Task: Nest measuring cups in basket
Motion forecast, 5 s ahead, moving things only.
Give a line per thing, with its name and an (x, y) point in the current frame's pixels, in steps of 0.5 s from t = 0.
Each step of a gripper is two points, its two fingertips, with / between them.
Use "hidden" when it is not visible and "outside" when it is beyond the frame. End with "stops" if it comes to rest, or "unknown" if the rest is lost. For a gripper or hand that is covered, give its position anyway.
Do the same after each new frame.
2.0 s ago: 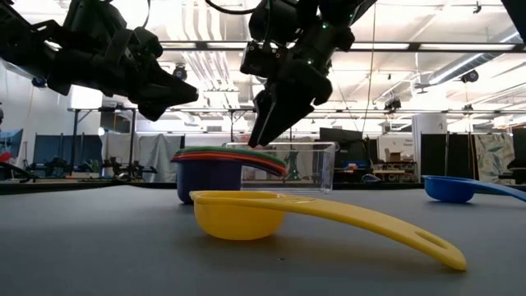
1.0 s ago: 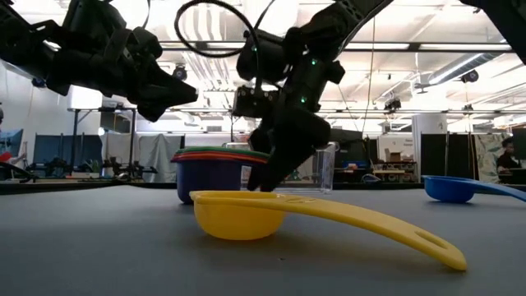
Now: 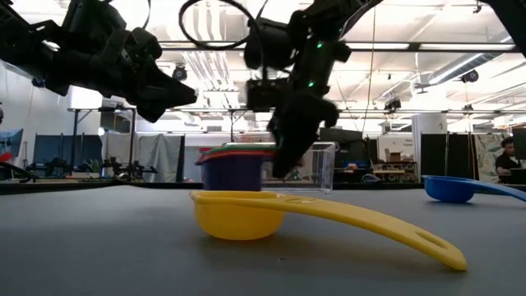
purple measuring cup stack with red, orange and green cups: (244, 169) (301, 144) (337, 146) (343, 174) stops
blue measuring cup: (468, 189) (468, 189) (468, 189) (468, 189) (468, 189) (468, 189) (445, 159) (422, 129) (400, 109) (382, 126) (363, 143)
robot's left gripper: (195, 99)/(194, 94) (187, 88)/(184, 84) (168, 46)/(165, 41) (149, 37)/(146, 33) (140, 49)/(136, 45) (135, 53)/(131, 49) (134, 60)/(130, 56) (131, 48)/(126, 44) (131, 49)/(126, 45) (131, 47)/(125, 42) (132, 44)/(127, 39)
robot's right gripper: (277, 176)/(274, 176) (337, 139)/(334, 142) (380, 157)/(375, 159) (377, 174)/(370, 174) (405, 121)/(401, 127) (441, 154)/(446, 159) (450, 176)/(458, 178) (448, 186)/(448, 186) (368, 100)/(368, 100) (328, 118)/(328, 118) (320, 139)/(320, 139)

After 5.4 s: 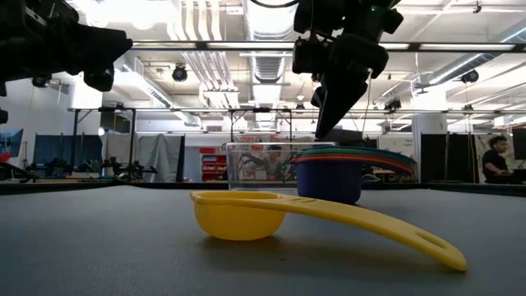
yellow measuring cup: (306, 221) (306, 221) (306, 221) (306, 221) (306, 221) (299, 222) (297, 222) (285, 214) (280, 191) (311, 112) (333, 73)
robot's left gripper: (132, 44)/(127, 39) (134, 51)/(130, 46) (135, 56)/(131, 51) (139, 62)/(136, 57) (139, 63)/(136, 58) (139, 68)/(136, 63) (139, 72)/(136, 68) stops
robot's right gripper: (320, 134)/(318, 137) (317, 105)/(310, 112) (338, 114)/(329, 127) (319, 123)/(311, 135) (350, 181)/(337, 186) (371, 194)/(347, 205) (288, 202)/(318, 212) (325, 253)/(340, 236) (348, 233)/(347, 225) (352, 104)/(353, 102) (381, 93)/(380, 90)

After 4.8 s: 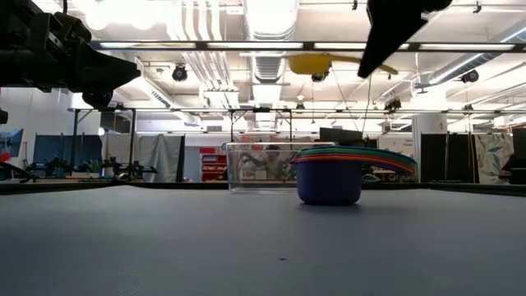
yellow measuring cup: (330, 64) (337, 85) (344, 106) (350, 124) (351, 131) (351, 153) stops
robot's right gripper: (362, 79)/(362, 77) (388, 111)/(385, 111) (386, 134)/(382, 131) (381, 136)/(377, 134) (383, 138)/(379, 136) (373, 128)/(368, 126) (370, 123)/(367, 122) (390, 129)/(386, 129) (395, 126)/(382, 127) (385, 121)/(370, 131) (385, 128)/(369, 136)

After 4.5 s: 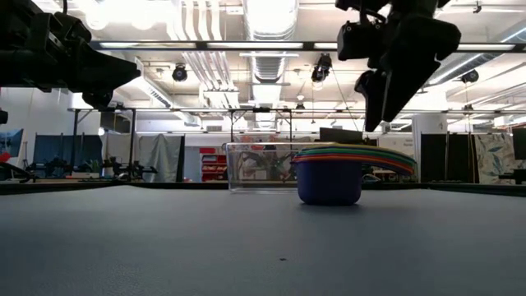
purple measuring cup stack with red, orange and green cups: (343, 174) (343, 174) (343, 174) (342, 169) (339, 156) (308, 100) (292, 112) (280, 141) (269, 169) (266, 172) (264, 174)
blue measuring cup: (348, 157) (348, 157) (348, 157) (347, 152) (344, 140) (314, 86) (297, 99) (284, 128) (270, 158) (269, 160) (267, 163)
yellow measuring cup: (351, 153) (351, 153) (351, 153) (350, 148) (346, 135) (317, 82) (299, 95) (285, 125) (271, 155) (270, 157) (268, 160)
robot's right gripper: (385, 121)/(370, 131) (385, 128)/(369, 136) (376, 152)/(362, 157) (383, 195)/(369, 193) (374, 178)/(369, 178) (342, 129)/(340, 129) (299, 105)/(299, 105) (294, 154)/(294, 153) (290, 166)/(290, 166) (298, 136)/(299, 135) (326, 38)/(324, 45)

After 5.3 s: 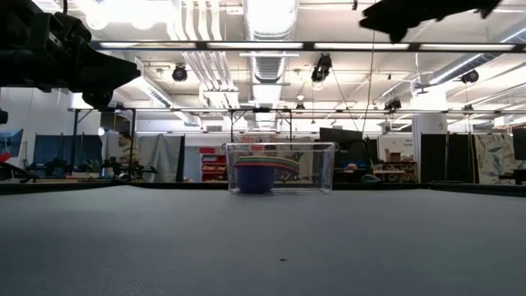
robot's right gripper: (361, 12)/(358, 20) (404, 4)/(399, 12) (405, 41)/(402, 47) (400, 79)/(399, 82) stops

